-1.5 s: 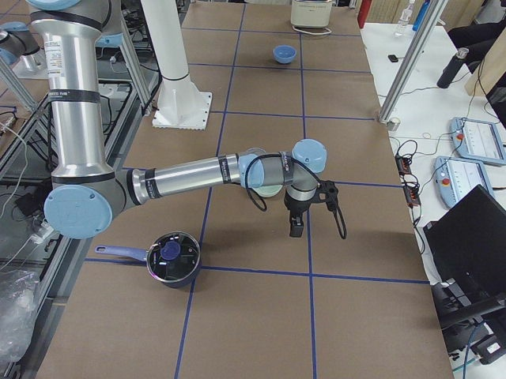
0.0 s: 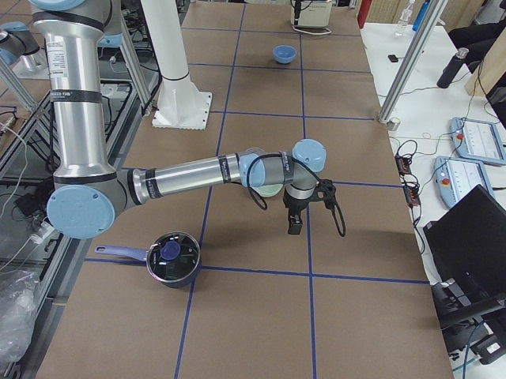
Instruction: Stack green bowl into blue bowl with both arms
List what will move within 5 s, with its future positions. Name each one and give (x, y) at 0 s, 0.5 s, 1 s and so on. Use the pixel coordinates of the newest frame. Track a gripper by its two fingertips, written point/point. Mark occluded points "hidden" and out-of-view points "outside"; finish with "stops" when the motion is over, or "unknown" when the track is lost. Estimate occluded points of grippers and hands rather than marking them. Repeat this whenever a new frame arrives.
blue bowl: (285, 54) (285, 54) (285, 54) (285, 54) (285, 54) (285, 54) (285, 55) (286, 58) (290, 62) (294, 65) (284, 85)
robot's left gripper: (296, 18)/(296, 24) (293, 29)/(292, 35) (287, 34)/(286, 40) (284, 41)/(283, 47) (283, 45)/(283, 49) (282, 47)/(282, 50) (282, 49)/(283, 50) (284, 50)/(284, 50) (286, 50)/(286, 51) (289, 61)/(289, 61) (280, 80)/(280, 80)
robot's right gripper: (288, 208)/(291, 232) (286, 206)/(289, 229) (286, 199)/(291, 222) (286, 198)/(291, 220) (286, 198)/(291, 220) (285, 198)/(290, 220) (285, 196)/(291, 218) (286, 196)/(291, 218) (287, 196)/(292, 217) (292, 188)/(298, 209) (298, 175)/(306, 195)

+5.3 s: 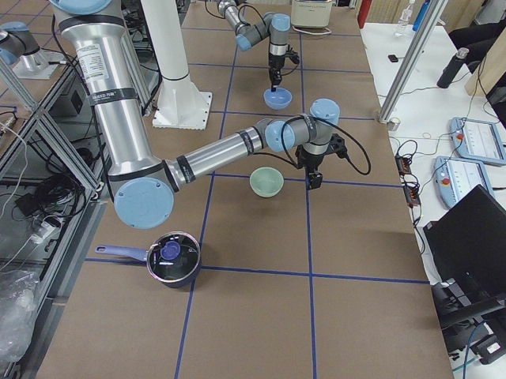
blue bowl: (277, 98) (276, 105) (276, 108) stops
green bowl: (266, 182) (266, 182) (266, 182) (266, 182) (266, 182) (266, 182) (266, 182) (266, 182) (267, 181) (269, 177) (277, 164)
robot's left gripper: (272, 91)/(273, 92) (271, 99)/(271, 100) (271, 100)/(271, 100) (272, 98)/(274, 101) (282, 81)/(287, 88) (289, 73)/(294, 80) (290, 72)/(295, 79) stops
robot's right gripper: (299, 169)/(308, 188) (292, 169)/(301, 188) (291, 169)/(300, 188) (289, 170)/(298, 188) (279, 185)/(286, 197) (272, 186)/(279, 200) (265, 186)/(273, 201) (263, 188)/(270, 201) (268, 193)/(268, 194) (269, 192)/(270, 193) (280, 178)/(280, 179)

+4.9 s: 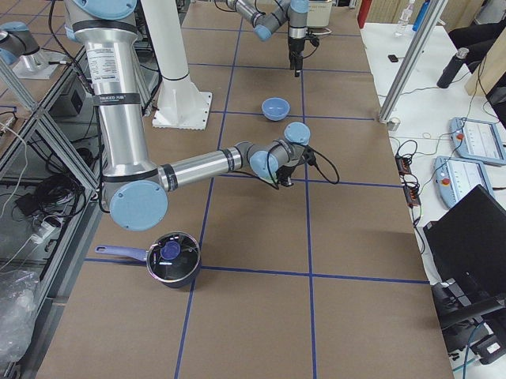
green bowl: (277, 168) (278, 144) (279, 119) (281, 95) (279, 97) (278, 99) (278, 102) (276, 105) stops
robot's left gripper: (292, 70)/(296, 77) (296, 61)/(299, 68) (300, 50)/(301, 57) (300, 45)/(300, 52) (300, 45)/(299, 51) (300, 45)/(299, 52) (299, 45)/(299, 52) (300, 45)/(299, 52) (300, 45)/(299, 52) (300, 44)/(300, 51) (302, 42)/(302, 49)
robot's right gripper: (278, 181)/(278, 182) (290, 152)/(291, 153) (289, 124)/(289, 125) (285, 106)/(285, 107) (281, 106)/(281, 107) (279, 110)/(279, 111) (279, 111)/(279, 112) (279, 111)/(279, 113) (279, 106)/(281, 116) (283, 103)/(286, 117) (291, 102)/(295, 117)

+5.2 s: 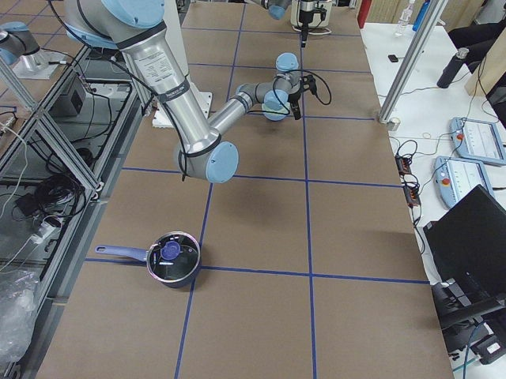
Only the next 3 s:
robot's left gripper: (303, 40)/(303, 47) (308, 27)/(305, 34) (308, 15)/(304, 22) (303, 6)/(299, 12) (299, 5)/(295, 11) stops
robot's right gripper: (292, 103)/(297, 118) (297, 118)/(300, 135) (295, 140)/(298, 156) (286, 175)/(291, 193) (274, 198)/(277, 218) (277, 219)/(278, 244) (274, 230)/(274, 256)

